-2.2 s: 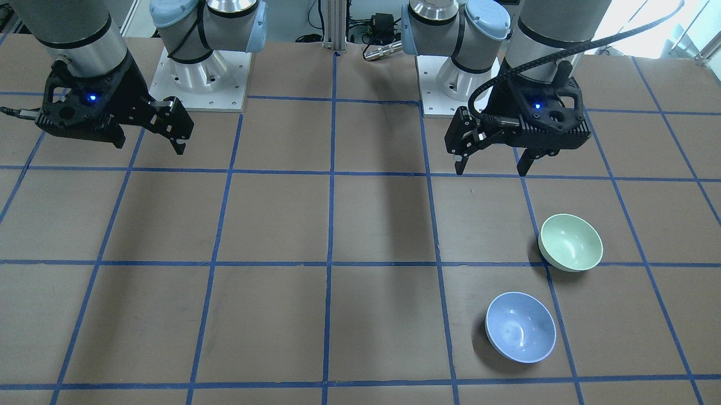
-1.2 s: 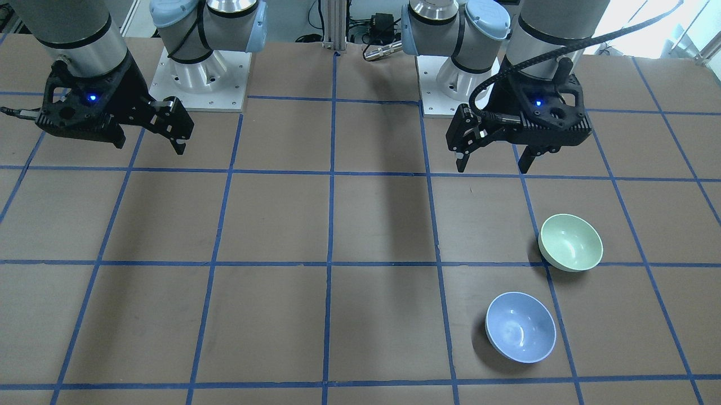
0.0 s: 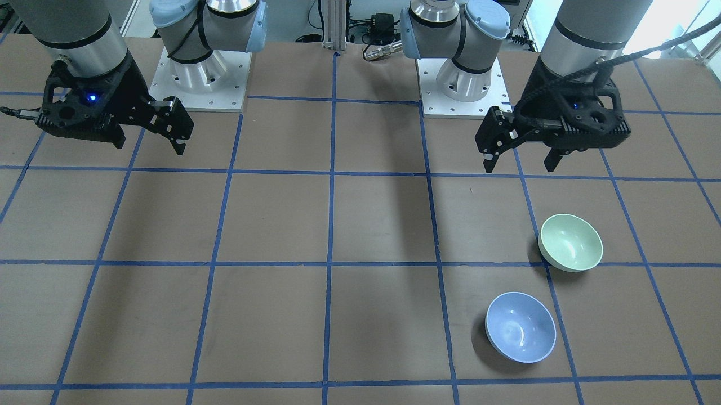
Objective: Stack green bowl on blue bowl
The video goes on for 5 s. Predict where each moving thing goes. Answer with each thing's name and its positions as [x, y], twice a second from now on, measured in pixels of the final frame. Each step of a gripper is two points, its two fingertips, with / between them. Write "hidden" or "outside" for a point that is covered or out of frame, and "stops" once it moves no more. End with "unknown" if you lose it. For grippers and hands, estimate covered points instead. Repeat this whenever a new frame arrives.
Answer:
robot's left gripper: [543, 170]/[488, 170] [591, 183]/[541, 187] [616, 195]/[573, 195] [633, 221]/[594, 217] [632, 238]/[598, 231] [614, 246]/[583, 240] [600, 247]/[570, 241] [594, 246]/[566, 241] [583, 246]/[570, 244] [578, 246]/[574, 245] [586, 247]/[583, 246]

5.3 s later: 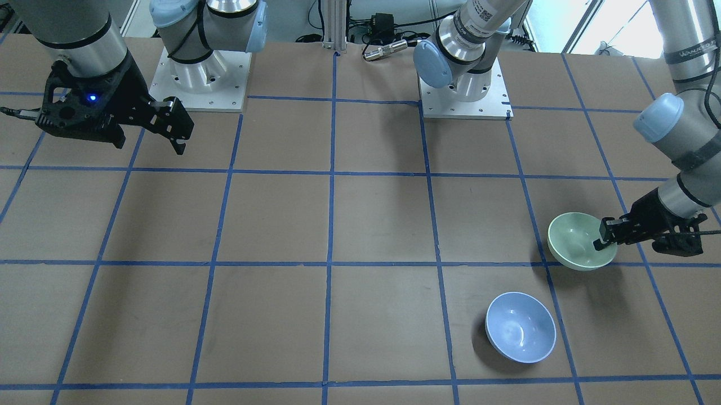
green bowl: [582, 241] [598, 251] [609, 262] [586, 288] [562, 314] [551, 319] [542, 323] [532, 325] [525, 326] stops
robot's left gripper: [596, 248]/[594, 248] [616, 254]/[614, 253] [624, 269]/[622, 268] [602, 293]/[599, 293] [575, 314]/[572, 314] [556, 320]/[553, 320] [549, 323]/[546, 323] [549, 323]/[547, 323] [552, 322]/[543, 323] [569, 318]/[539, 322] [588, 291]/[549, 294]

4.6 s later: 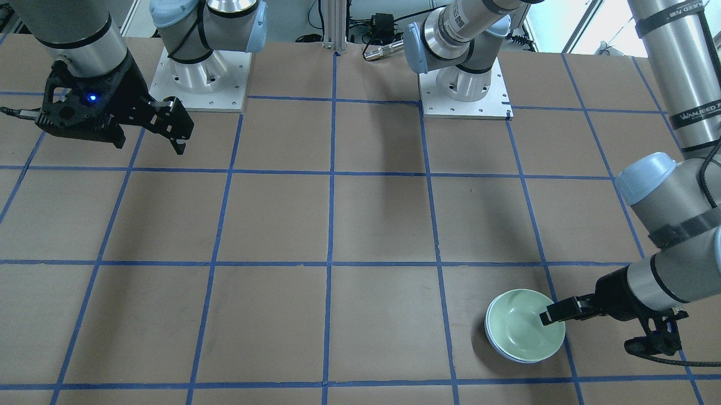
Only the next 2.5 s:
robot's left gripper: [575, 315]/[542, 320] [587, 279]/[546, 283] [554, 229]/[503, 231] [532, 179]/[475, 178] [535, 169]/[477, 168] [533, 169]/[476, 168]

